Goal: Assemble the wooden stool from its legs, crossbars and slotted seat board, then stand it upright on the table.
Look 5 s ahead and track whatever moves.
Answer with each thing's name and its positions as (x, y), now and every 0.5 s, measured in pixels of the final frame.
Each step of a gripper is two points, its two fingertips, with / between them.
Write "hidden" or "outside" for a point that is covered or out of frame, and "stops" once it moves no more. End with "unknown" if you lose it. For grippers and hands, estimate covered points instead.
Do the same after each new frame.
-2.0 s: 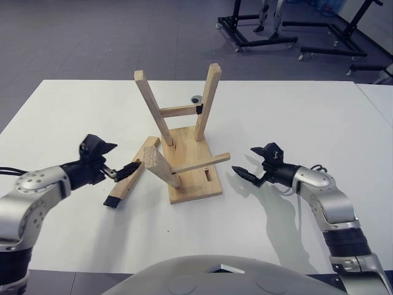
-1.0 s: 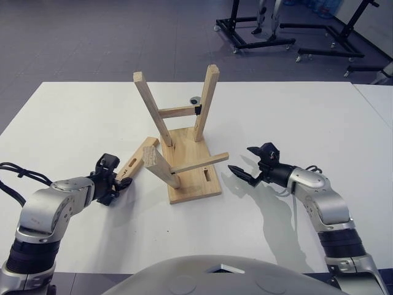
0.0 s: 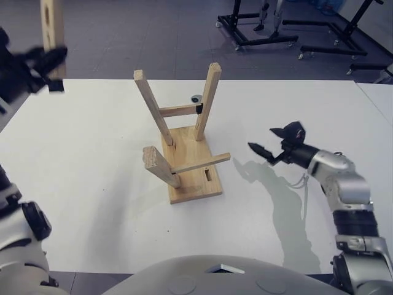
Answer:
wooden stool leg with black tip: (52, 25) (143, 15) (201, 31) (213, 40) (215, 42) (217, 44) (229, 47) (261, 50) (273, 61) (285, 72) (275, 88)
left gripper: (44, 48)/(66, 49) outside (188, 38)/(204, 55) (196, 53)/(211, 70) (197, 55)/(212, 73) (199, 57)/(213, 75) (202, 59)/(213, 76) outside outside (161, 183)/(182, 205) (133, 163)/(155, 181)
right gripper: (270, 129)/(248, 143) (277, 11)/(263, 13) (249, 1)/(237, 0) (248, 3)/(240, 0) (236, 3)/(243, 0) (226, 3)/(243, 0) (234, 2)/(244, 0) (262, 7)/(265, 5) (267, 27)/(267, 28) (273, 48)/(270, 52) (261, 68)/(257, 74)

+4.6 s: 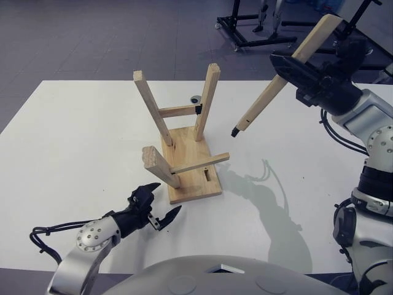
wooden stool leg with black tip: (287, 74) (272, 92) (259, 108) (254, 118) (246, 130) (227, 149) (228, 147) (226, 147) (224, 147) (222, 147) (220, 147)
wooden stool frame with slotted seat: (184, 144) (177, 138) (172, 133) stops
left gripper: (161, 183)/(182, 205) (126, 158)/(149, 175) (99, 137)/(122, 150) (99, 133)/(120, 145) (99, 129)/(120, 141) (104, 126)/(123, 140) (106, 127)/(125, 141) (108, 129)/(126, 142) (109, 130)/(128, 144) (111, 132)/(129, 145) (113, 133)/(131, 147)
right gripper: (274, 52)/(270, 57) (258, 72)/(253, 78) (245, 90)/(239, 98) (242, 99)/(235, 110) (235, 110)/(229, 123) (217, 130)/(211, 144) (217, 127)/(212, 142) (214, 128)/(209, 143) (211, 129)/(206, 144) (208, 130)/(204, 145) (205, 131)/(201, 147)

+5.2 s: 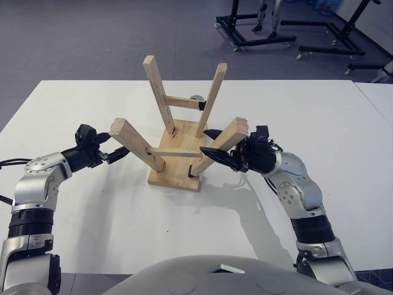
wooden stool leg with black tip: (219, 147) (217, 149) (212, 151) (209, 149) (204, 138) (203, 130) (200, 129) (198, 128) (196, 127) (195, 128) (193, 129)
wooden stool frame with slotted seat: (172, 134) (172, 134) (172, 134) (174, 130) (175, 120) (179, 112) (178, 111) stops
left gripper: (114, 133)/(132, 147) (115, 135)/(133, 150) (115, 136)/(133, 150) (95, 100)/(119, 110) outside (136, 26)/(147, 26) (151, 62)/(160, 63) (165, 98)/(173, 100) (164, 102)/(171, 104) (160, 108)/(167, 110) (162, 129)/(169, 131)
right gripper: (203, 131)/(200, 147) (201, 133)/(197, 149) (195, 138)/(191, 155) (193, 135)/(190, 152) (190, 125)/(184, 140) (190, 116)/(184, 130) (188, 115)/(181, 129) (186, 114)/(179, 128) (185, 113)/(177, 127) (183, 114)/(176, 127) (182, 114)/(174, 128)

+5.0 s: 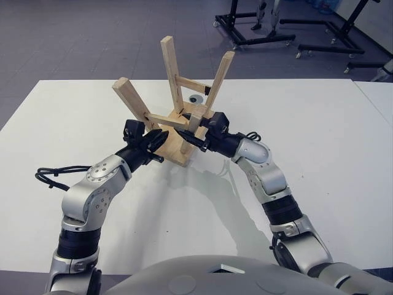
wooden stool leg with black tip: (193, 129) (196, 130) (197, 131) (196, 131) (195, 131) (193, 131) (192, 131) (190, 130) (187, 132) stops
left gripper: (162, 129)/(169, 131) (162, 106)/(169, 108) (170, 108)/(177, 111) (176, 105)/(184, 109) (176, 106)/(185, 108) (166, 77)/(175, 79) (169, 119)/(176, 122) (157, 69)/(167, 72) (156, 97)/(165, 100) (159, 117)/(167, 120) (148, 58)/(158, 61)
right gripper: (182, 114)/(174, 128) (184, 115)/(176, 128) (187, 115)/(178, 128) (185, 115)/(177, 128) (184, 116)/(176, 129) (183, 116)/(174, 129) (181, 116)/(173, 129) (179, 117)/(171, 130) (176, 119)/(169, 133) (176, 122)/(169, 135) (176, 123)/(169, 137)

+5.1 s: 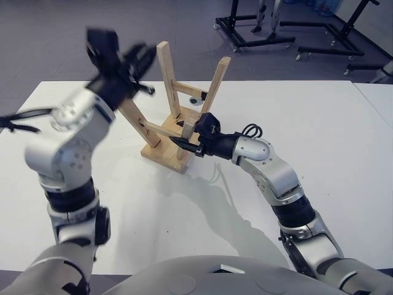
wooden stool leg with black tip: (187, 135) (191, 139) (195, 143) (199, 146) (200, 146) (200, 146) (198, 146) (200, 146) (170, 145) (140, 143) (142, 134)
wooden stool frame with slotted seat: (170, 115) (172, 118) (173, 120) (174, 123) (174, 123) (174, 123) (174, 123) (174, 123) (166, 120) (158, 117) (157, 111)
left gripper: (145, 43)/(156, 46) outside outside outside outside (130, 155)/(142, 163) (163, 163)/(182, 180) (176, 176)/(197, 186) (154, 169)/(175, 179) (133, 161)/(154, 172) (131, 159)/(147, 174)
right gripper: (176, 123)/(169, 137) (182, 129)/(174, 145) (188, 135)/(179, 153) (193, 141)/(184, 162) (250, 129)/(231, 141) (307, 117)/(279, 121) (278, 103)/(253, 109) (243, 85)/(220, 97) (252, 91)/(228, 101) (261, 97)/(237, 104) (260, 103)/(235, 111)

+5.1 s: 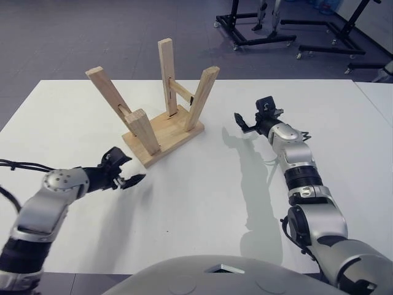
wooden stool leg with black tip: (144, 132) (144, 132) (138, 128) (128, 122) (120, 117) (130, 120) (156, 146) (152, 152) (151, 147) stops
wooden stool frame with slotted seat: (157, 109) (157, 109) (157, 108) (156, 105) (156, 102) (167, 106) (200, 130) (197, 134) stops
left gripper: (132, 159)/(146, 175) (134, 160)/(149, 175) (122, 150)/(141, 162) (100, 141)/(120, 150) (88, 131)/(108, 138) (114, 126)/(133, 134) (137, 147)/(156, 157) (126, 145)/(144, 155) (97, 112)/(109, 128) (94, 97)/(100, 122) (140, 132)/(153, 154)
right gripper: (259, 104)/(235, 112) (261, 109)/(236, 117) (253, 108)/(229, 117) (245, 115)/(222, 123) (235, 119)/(214, 128) (227, 121)/(208, 133) (255, 145)/(238, 163) (264, 140)/(245, 157) (282, 130)/(270, 153) (273, 127)/(275, 158) (238, 128)/(236, 154)

